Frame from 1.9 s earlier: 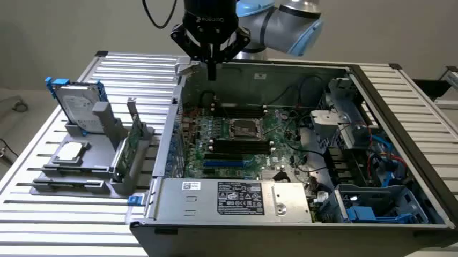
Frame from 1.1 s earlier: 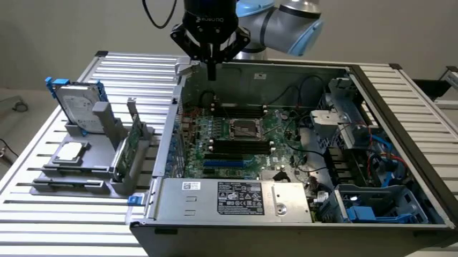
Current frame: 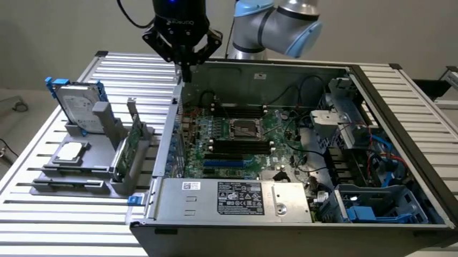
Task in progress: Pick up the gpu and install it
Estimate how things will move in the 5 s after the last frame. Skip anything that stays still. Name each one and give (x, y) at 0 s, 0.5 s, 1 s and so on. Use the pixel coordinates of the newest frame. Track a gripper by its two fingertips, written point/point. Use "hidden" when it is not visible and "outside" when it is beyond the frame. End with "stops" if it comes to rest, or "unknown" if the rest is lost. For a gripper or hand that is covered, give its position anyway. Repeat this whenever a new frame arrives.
gripper: (188, 80)/(187, 80) (175, 81)/(175, 81) (163, 83)/(163, 83) (152, 85)/(151, 85) (140, 88)/(140, 88) (129, 90)/(129, 90) (119, 93)/(118, 93) stops

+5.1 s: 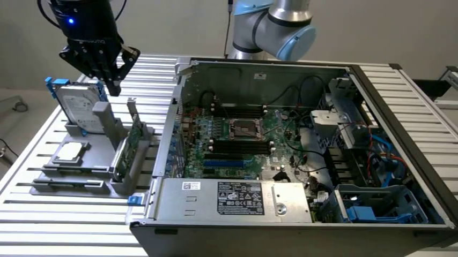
gripper: (117, 95)/(116, 95) (122, 95)/(111, 94) (124, 98)/(110, 97) (124, 104)/(110, 104) (124, 110)/(110, 109) (124, 115)/(110, 115) (124, 120)/(111, 120) (125, 125)/(111, 124) (125, 130)/(112, 129) (126, 133)/(113, 133) (127, 136)/(114, 136)

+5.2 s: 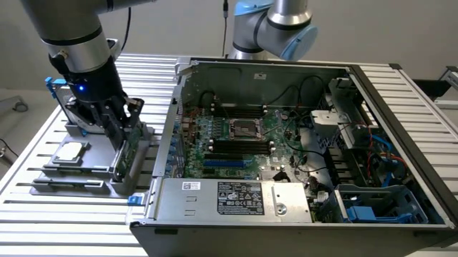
gripper: (128, 138)/(115, 137) (129, 140)/(116, 140) (130, 143)/(118, 143) (132, 146)/(119, 145) (132, 145)/(120, 145) (132, 145)/(120, 145) (133, 146)/(120, 145) stops

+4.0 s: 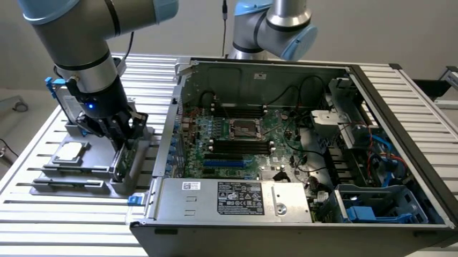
green graphics card: (127, 149) (126, 147) (125, 145) (124, 143) (123, 140) (121, 133) (119, 127) (121, 120) (127, 113) (132, 106) (142, 98)
gripper: (132, 147)/(122, 147) (131, 147)/(123, 147) (131, 147)/(123, 147) (129, 143)/(121, 142) (126, 136)/(118, 136) (124, 129)/(115, 128) (122, 121)/(114, 121) (125, 113)/(116, 112) (131, 104)/(122, 103) (139, 94)/(130, 94) (149, 85)/(139, 84)

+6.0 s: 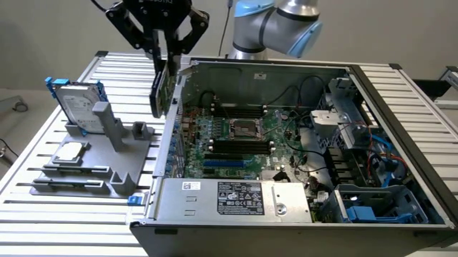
green graphics card: (164, 86) (178, 89) (193, 93) (207, 96) (222, 100) (235, 104) (248, 108) (260, 111) stops
gripper: (172, 73)/(162, 72) (187, 76)/(177, 76) (201, 81)/(191, 80) (214, 85)/(204, 85) (227, 89)/(218, 89) (240, 93)/(231, 93) (252, 97)/(243, 97) (263, 102)/(254, 101) stops

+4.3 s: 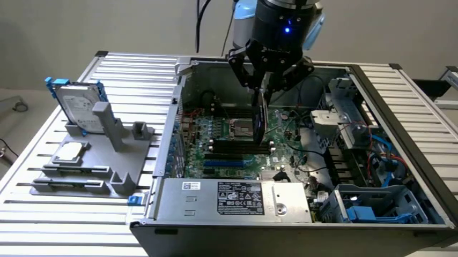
green graphics card: (260, 112) (260, 112) (260, 112) (259, 113) (258, 114) (258, 115) (257, 116) (257, 117) (256, 119) stops
gripper: (263, 102)/(254, 102) (263, 102)/(254, 102) (263, 102)/(254, 102) (263, 102)/(254, 102) (262, 104)/(253, 104) (261, 106)/(252, 106) (260, 108)/(252, 109) (259, 109)/(252, 110) (259, 110)/(251, 112) (258, 112)/(251, 115) (257, 114)/(251, 117)

